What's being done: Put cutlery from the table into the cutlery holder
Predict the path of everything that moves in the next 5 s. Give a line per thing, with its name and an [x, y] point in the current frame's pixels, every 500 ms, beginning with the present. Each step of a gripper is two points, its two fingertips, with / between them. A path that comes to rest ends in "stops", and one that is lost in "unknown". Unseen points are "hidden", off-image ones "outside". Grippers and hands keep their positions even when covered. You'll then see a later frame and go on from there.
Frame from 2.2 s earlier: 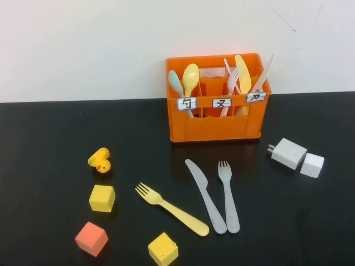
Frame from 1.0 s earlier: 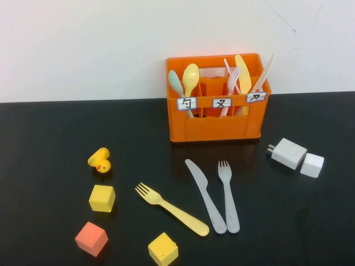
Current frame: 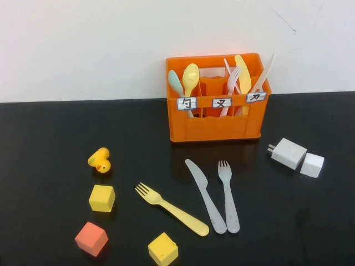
yellow plastic fork: [172, 209] [172, 209] [172, 209] [172, 209] [172, 209] [181, 204] [187, 197] [187, 192] [186, 193] [182, 196] [173, 178]
robot's left gripper: outside outside outside [17, 170]/[17, 170] [142, 197]/[142, 197] [161, 201]/[161, 201] [174, 167]/[174, 167] [196, 176]/[196, 176] [189, 182]/[203, 176] [182, 195]/[192, 194] [177, 188]/[184, 187]

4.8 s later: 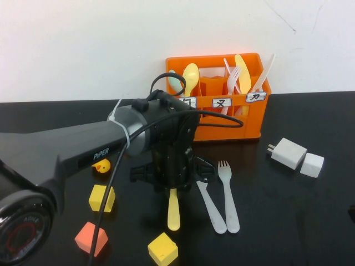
yellow plastic fork: [174, 197] [171, 149] [204, 37] [217, 25] [220, 40] [216, 71] [211, 87] [209, 91] stops
robot's left gripper: [179, 193]/[186, 193] [176, 143]/[184, 142] [206, 25]/[214, 24] [238, 4]/[245, 5] [224, 25]/[231, 26] [218, 55]/[225, 56] [208, 23]/[223, 24] [139, 2]/[140, 2] [183, 167]/[183, 167] [167, 146]/[167, 146] [90, 217]/[90, 217]
robot's right gripper: outside outside outside outside outside outside outside outside outside [284, 219]/[284, 219] [228, 200]/[228, 200]

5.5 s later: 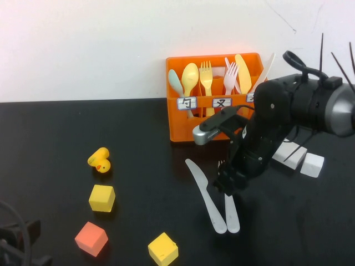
yellow plastic fork: [209, 91] [209, 91] [209, 91] [209, 91] [211, 91] [214, 91] stops
grey plastic fork: [229, 197] [230, 197] [245, 194] [245, 133] [234, 161] [222, 189] [210, 217] [208, 216] [206, 216] stops
robot's left gripper: [40, 225]/[40, 225] [41, 229]/[41, 229] [41, 229]/[42, 229] [43, 230]/[43, 230] [47, 230]/[48, 230] [48, 230]/[48, 230] [48, 229]/[48, 229] [23, 227]/[23, 227] [18, 231]/[18, 231] [19, 238]/[19, 238] [22, 255]/[22, 255]
robot's right gripper: [225, 190]/[236, 180] [220, 195]/[236, 183] [237, 191]/[240, 187] [236, 124]/[240, 120] [206, 27]/[211, 23] [204, 24]/[204, 24] [209, 59]/[209, 59] [309, 91]/[309, 91] outside outside outside

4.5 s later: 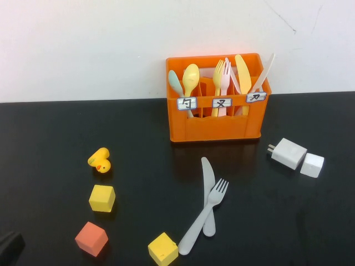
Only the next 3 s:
robot's left gripper: [19, 238]/[19, 238] [22, 255]/[22, 255] outside outside stops

